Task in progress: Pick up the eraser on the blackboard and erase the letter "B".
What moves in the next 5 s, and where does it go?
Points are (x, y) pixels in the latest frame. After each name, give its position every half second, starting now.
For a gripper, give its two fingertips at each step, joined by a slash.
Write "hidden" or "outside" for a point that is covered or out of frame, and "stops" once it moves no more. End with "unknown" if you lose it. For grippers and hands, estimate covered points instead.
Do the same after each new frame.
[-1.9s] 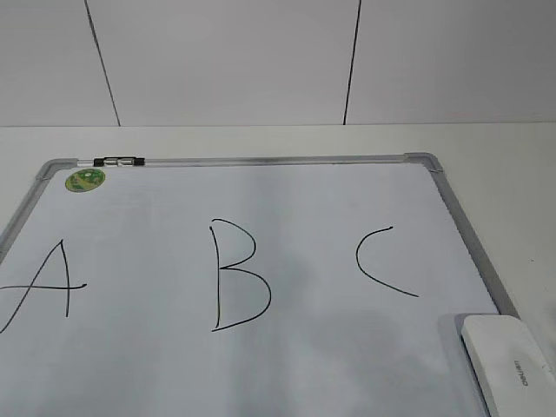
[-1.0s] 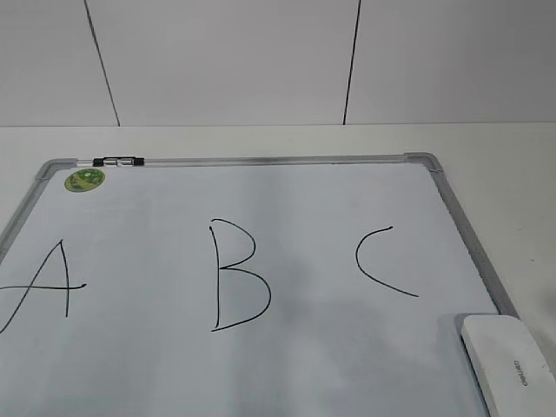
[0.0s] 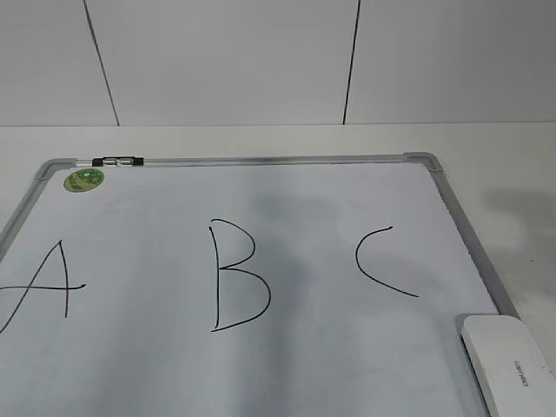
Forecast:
robot's left gripper: outside outside outside/(10, 187) (25, 201)/(44, 203) (21, 218)/(41, 220) (27, 218)/(46, 219) (30, 225)/(49, 226) (31, 225)/(49, 226) (34, 230)/(51, 232) (43, 230)/(45, 230) (44, 230)/(46, 230)

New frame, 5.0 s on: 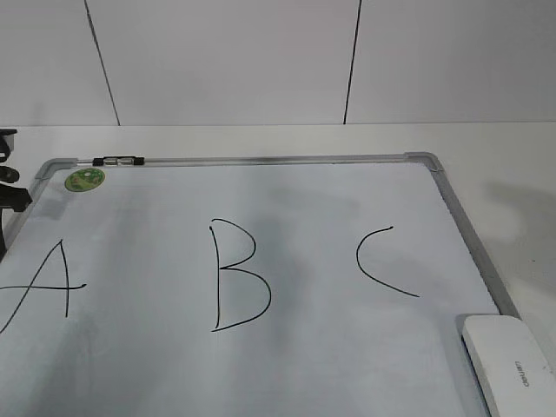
robot's right gripper: outside outside (547, 351)/outside (531, 367)/outside (518, 370)/outside (495, 371)/outside (485, 374)/outside (484, 372)/outside (483, 391)/(554, 393) (487, 391)/(550, 393) (488, 390)/(548, 391)

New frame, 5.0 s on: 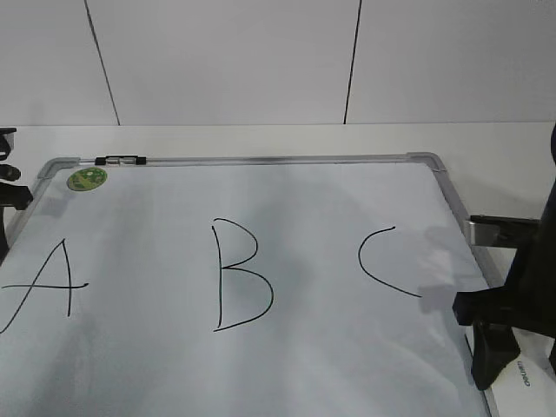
white board eraser: (519, 381) (514, 336) (394, 216) (278, 280) (255, 294) (247, 299) (249, 297) (250, 295) (250, 295) (245, 299) (231, 309)
robot's right gripper: (489, 389)/(548, 390) (484, 338)/(544, 340) (364, 213)/(416, 209) (244, 281)/(291, 264) (216, 302)/(260, 279) (216, 302)/(260, 278) (217, 300)/(266, 271) (218, 293)/(267, 263) (216, 294)/(264, 266) (216, 294)/(261, 268) (189, 317)/(235, 286)

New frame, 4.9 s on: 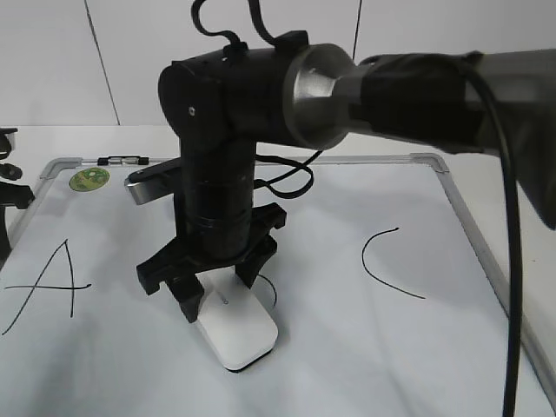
white board eraser: (227, 313) (245, 295) (262, 278) (270, 270) (231, 303) (219, 298) (270, 236) (280, 222) (201, 260) (217, 247) (271, 218)
robot's right gripper: (189, 314)/(237, 286) (200, 313)/(242, 278) (226, 285)/(268, 259) (251, 263)/(292, 243) (188, 318)/(232, 284) (169, 330)/(215, 293) (242, 231)/(282, 215) (250, 218)/(289, 204) (170, 261)/(212, 236) (204, 234)/(244, 215) (256, 204)/(293, 192)

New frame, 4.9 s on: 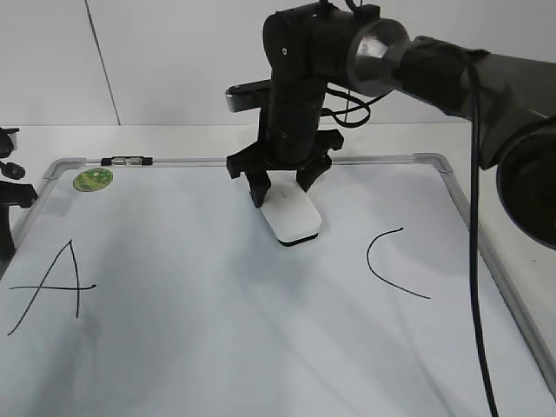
white board eraser: (287, 208) (189, 267) (218, 244) (250, 218) (340, 179) (452, 151) (486, 202) (488, 226) (471, 240) stops
robot's right gripper: (261, 201)/(298, 190) (156, 264)/(200, 241) (167, 257)/(210, 234) (227, 215)/(265, 199) (244, 126)/(288, 112) (415, 140)/(468, 131) (452, 190)/(505, 180) (456, 218)/(507, 211) (439, 231)/(488, 227) (443, 230)/(491, 225) (445, 230)/(493, 225)

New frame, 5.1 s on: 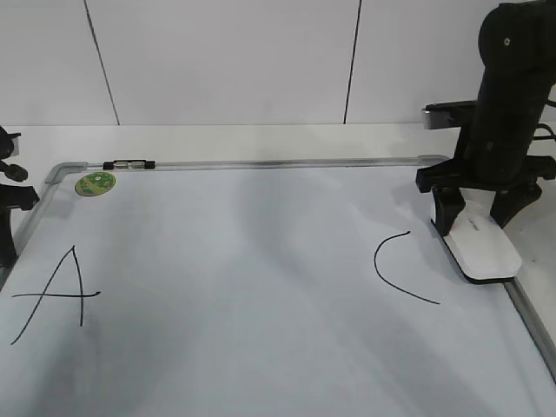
robot's left gripper: (55, 238)/(56, 238) (55, 238)/(56, 238) (55, 238)/(56, 238) (55, 238)/(56, 238) (50, 238)/(61, 238) (36, 215)/(71, 213) (8, 145)/(45, 145) outside outside outside outside
robot's right gripper: (445, 230)/(493, 224) (444, 229)/(492, 224) (442, 232)/(498, 226) (421, 168)/(472, 166) (422, 122)/(472, 125) (450, 61)/(505, 66) outside outside stops

